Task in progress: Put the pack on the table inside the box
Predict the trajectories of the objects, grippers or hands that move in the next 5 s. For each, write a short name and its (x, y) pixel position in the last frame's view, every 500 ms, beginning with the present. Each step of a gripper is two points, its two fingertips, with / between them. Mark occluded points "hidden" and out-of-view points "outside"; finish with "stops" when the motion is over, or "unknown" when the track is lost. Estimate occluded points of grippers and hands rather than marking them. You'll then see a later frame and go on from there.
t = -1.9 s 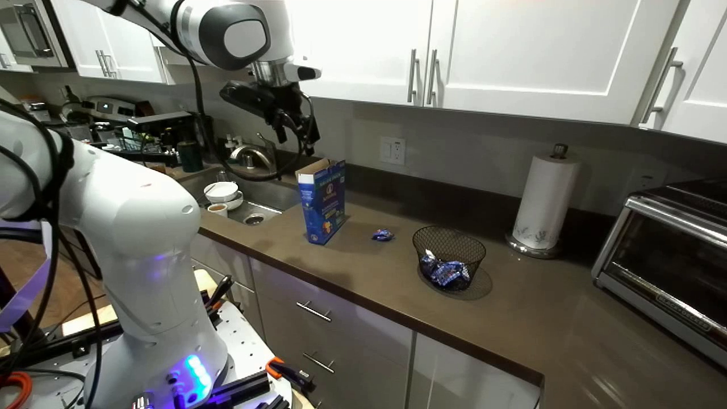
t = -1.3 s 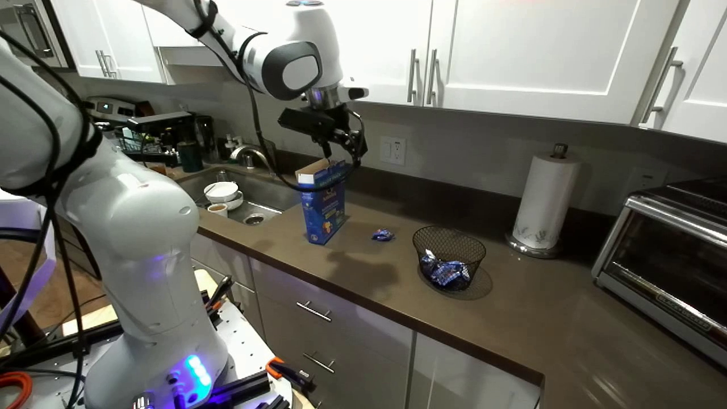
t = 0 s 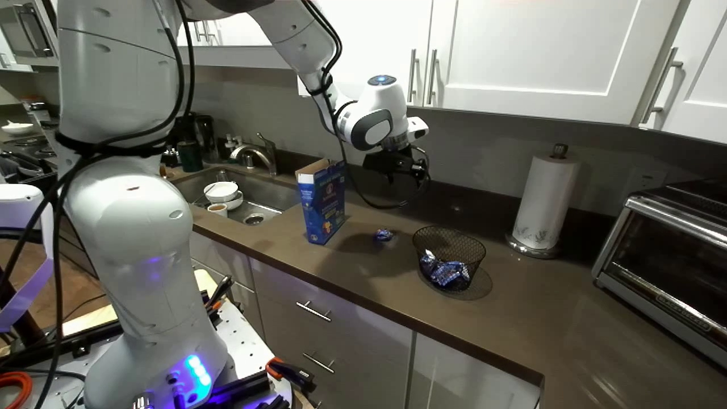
gripper: (419, 187)/(394, 183) (420, 187)/(395, 183) (410, 195)/(385, 190) (389, 214)/(366, 206) (378, 239)/(356, 231) (389, 241)/(366, 235) (391, 233)/(375, 229) (407, 215)/(399, 214) (397, 221)/(379, 216) (378, 229)/(359, 224) (378, 232)/(359, 227)

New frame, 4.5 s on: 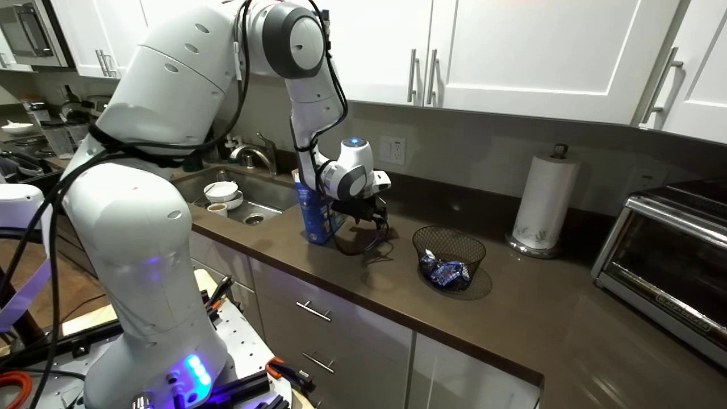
gripper: (379, 229)/(359, 223) (378, 232)/(360, 227) (385, 226)/(363, 221) (392, 224)/(370, 218) (390, 229)/(368, 223) (382, 238)/(360, 232) (376, 241)/(364, 237) (374, 236)/(370, 235) (382, 235)/(367, 231) (389, 233)/(368, 228) (395, 230)/(377, 226)

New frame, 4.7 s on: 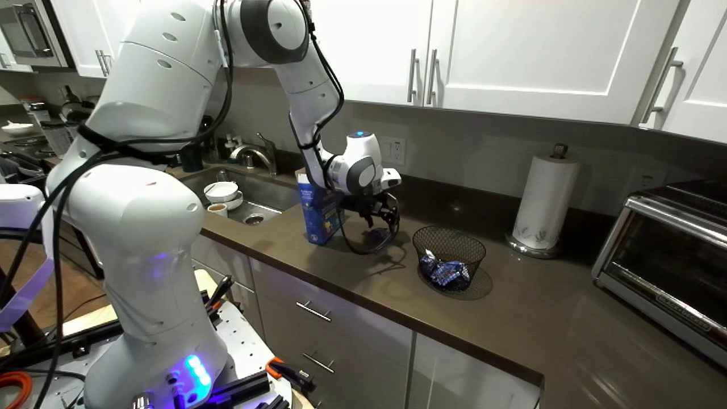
small blue snack pack: (381, 235) (381, 235) (381, 235) (379, 235) (381, 231) (384, 224) (385, 214) (376, 214) (364, 217) (362, 211) (359, 205)
gripper: (392, 232)/(373, 227) (391, 232)/(372, 227) (384, 234)/(367, 230) (377, 233)/(370, 231) (380, 230)/(379, 230) (383, 224)/(382, 224) (383, 214)/(382, 214) (378, 212)/(378, 212) (360, 220)/(360, 220) (350, 221)/(350, 220) (356, 213)/(356, 213)

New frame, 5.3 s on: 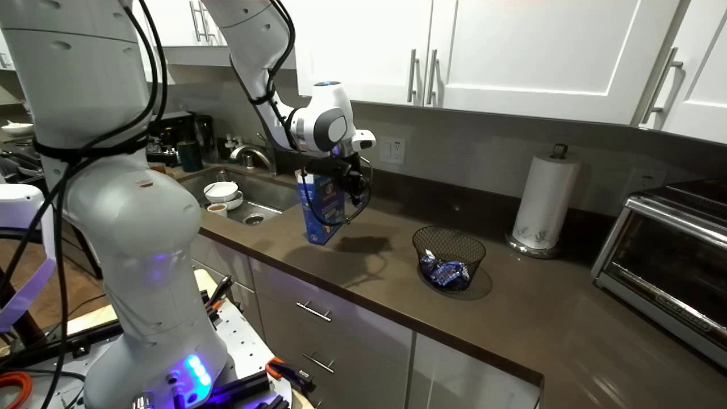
small blue snack pack: (358, 201) (353, 187) (349, 178) (346, 167) (338, 159) (328, 156) (323, 158) (320, 160) hidden hidden hidden
gripper: (357, 204)/(357, 204) (352, 190)/(352, 189) (349, 179)/(348, 179) (349, 170)/(348, 170) (339, 161)/(339, 161) (326, 156)/(326, 156) (320, 154)/(319, 154) (322, 157)/(315, 155) (332, 158)/(313, 154) (341, 159)/(315, 154) (342, 163)/(316, 156)

